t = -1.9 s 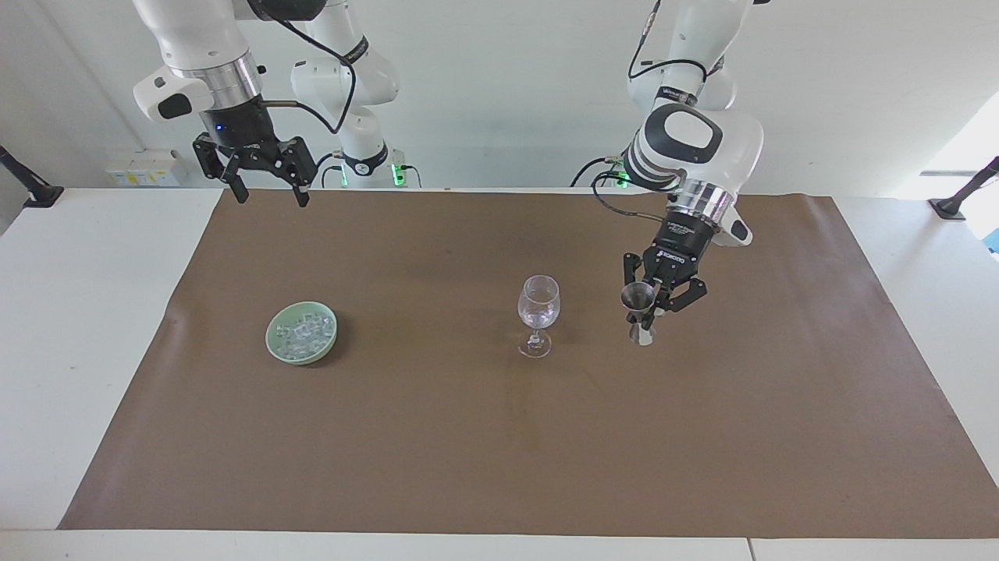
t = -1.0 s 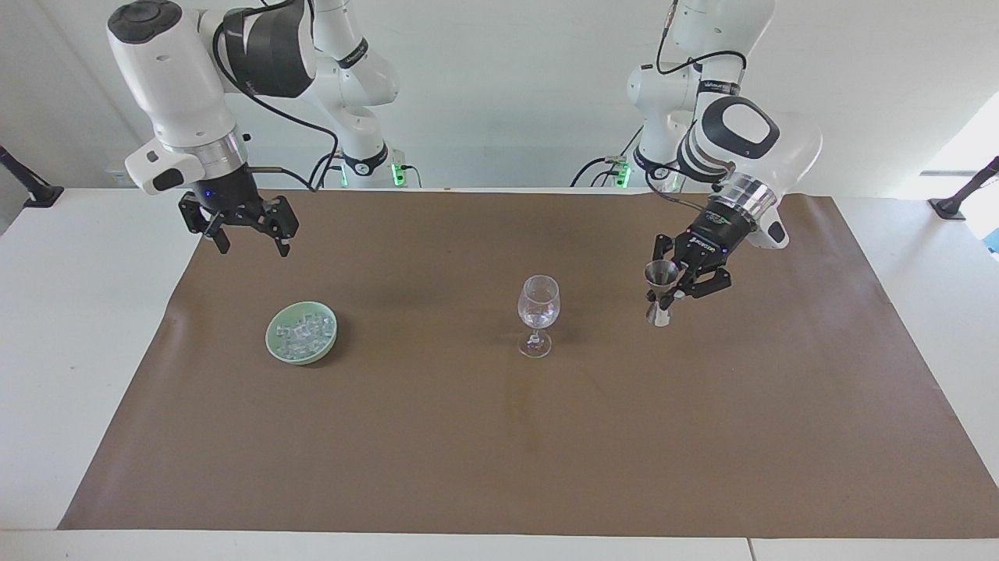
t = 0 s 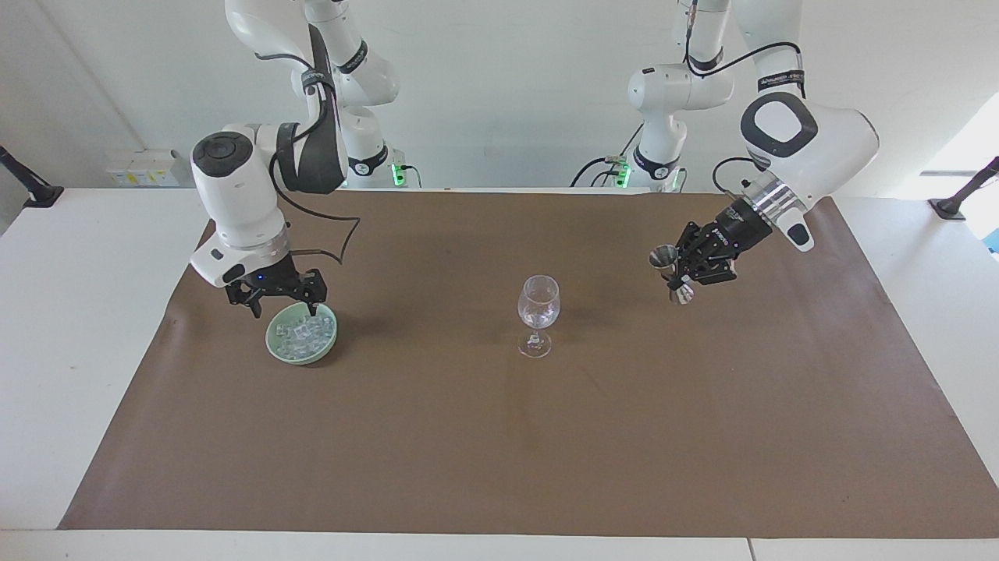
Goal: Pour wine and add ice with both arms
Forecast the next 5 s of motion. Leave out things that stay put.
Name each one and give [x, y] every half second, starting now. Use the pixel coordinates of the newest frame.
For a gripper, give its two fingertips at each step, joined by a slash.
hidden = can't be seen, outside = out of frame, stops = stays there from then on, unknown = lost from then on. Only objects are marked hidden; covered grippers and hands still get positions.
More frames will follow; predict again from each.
metal jigger: [673, 274] [688, 273] [705, 274] [725, 270] [725, 248] [725, 242] [733, 249] [750, 263] [767, 293] [759, 310] [746, 313]
clear ice cube: [301, 333] [301, 333] [301, 333] [301, 333] [301, 333] [301, 333] [311, 315] [376, 293] [462, 274] [513, 271] [542, 279]
robot's left gripper: [672, 288]/[667, 280] [686, 284]/[684, 277] [703, 285]/[703, 279] [727, 283]/[730, 279] [719, 255]/[723, 251] [715, 250]/[720, 245] [728, 257]/[730, 252] [744, 273]/[741, 266] [766, 307]/[760, 299] [760, 327]/[753, 319] [744, 328]/[736, 320]
robot's right gripper: [261, 314]/[312, 313] [277, 324]/[324, 321] [284, 327]/[326, 324] [283, 327]/[319, 325] [285, 331]/[321, 330] [293, 334]/[309, 333] [294, 319]/[311, 319] [366, 294]/[384, 293] [458, 277]/[476, 275] [511, 273]/[528, 271] [535, 282]/[551, 279]

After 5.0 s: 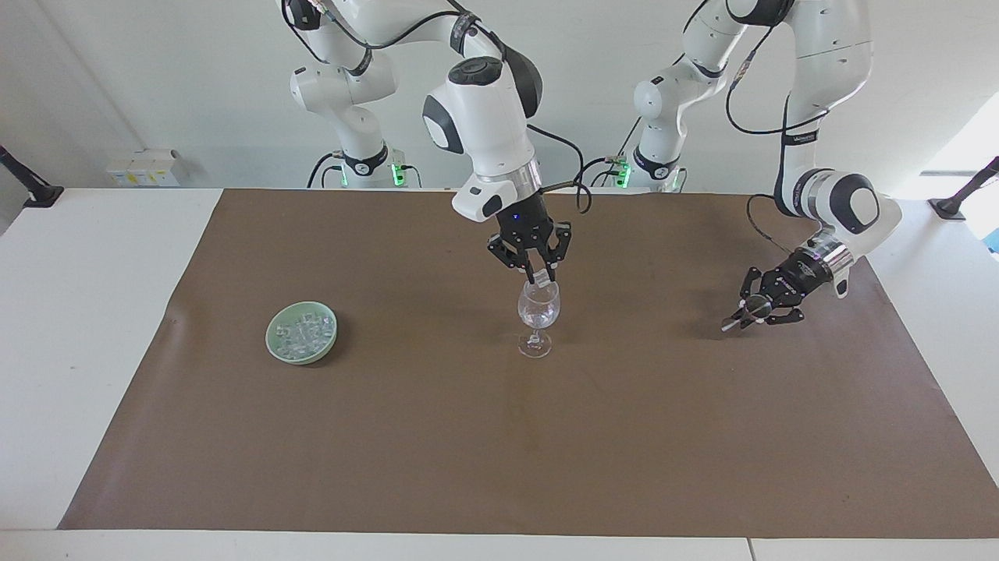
clear ice cube: [542, 279] [540, 284] [539, 314] stops
robot's left gripper: [744, 328]/[736, 320] [731, 328]/[724, 320] [731, 330]/[723, 322] [732, 333]/[722, 323] [736, 336]/[720, 320] [756, 338]/[724, 307] [786, 326]/[758, 296] [807, 318]/[781, 291] [838, 303]/[823, 280] [861, 286]/[865, 271] [861, 253]/[883, 243]
robot's right gripper: [534, 281]/[551, 279] [533, 286]/[551, 284] [524, 286]/[559, 281] [491, 281]/[541, 278] [405, 234]/[457, 237] [349, 208]/[402, 213] [325, 207]/[380, 211] [286, 196]/[342, 201] [268, 173]/[324, 177] [263, 174]/[320, 177] [273, 176]/[330, 179]

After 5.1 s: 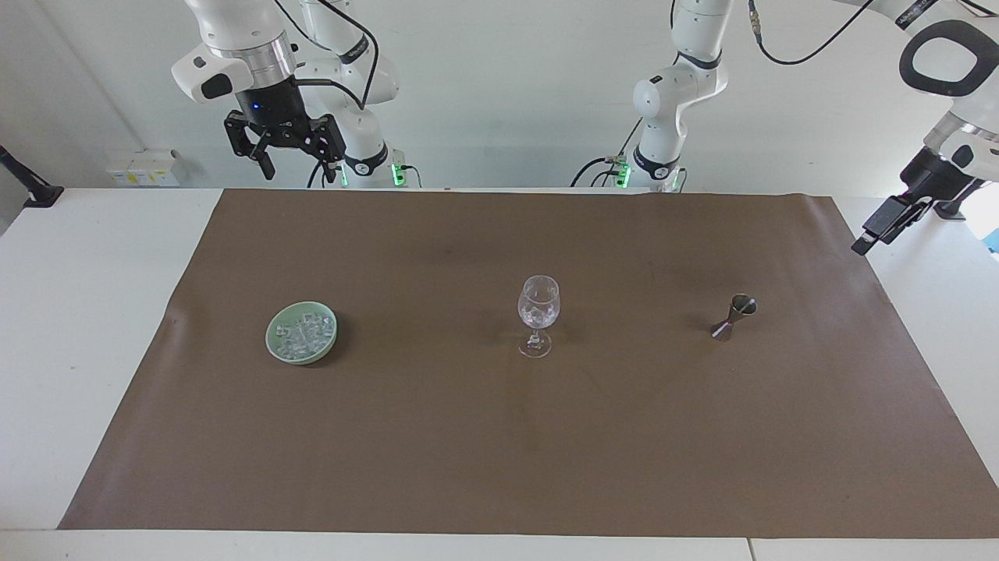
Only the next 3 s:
robot's left gripper: [861, 249]/[885, 239] [839, 231]/[878, 225] [803, 224]/[853, 224] [785, 217]/[841, 221] [754, 203]/[809, 205] stops

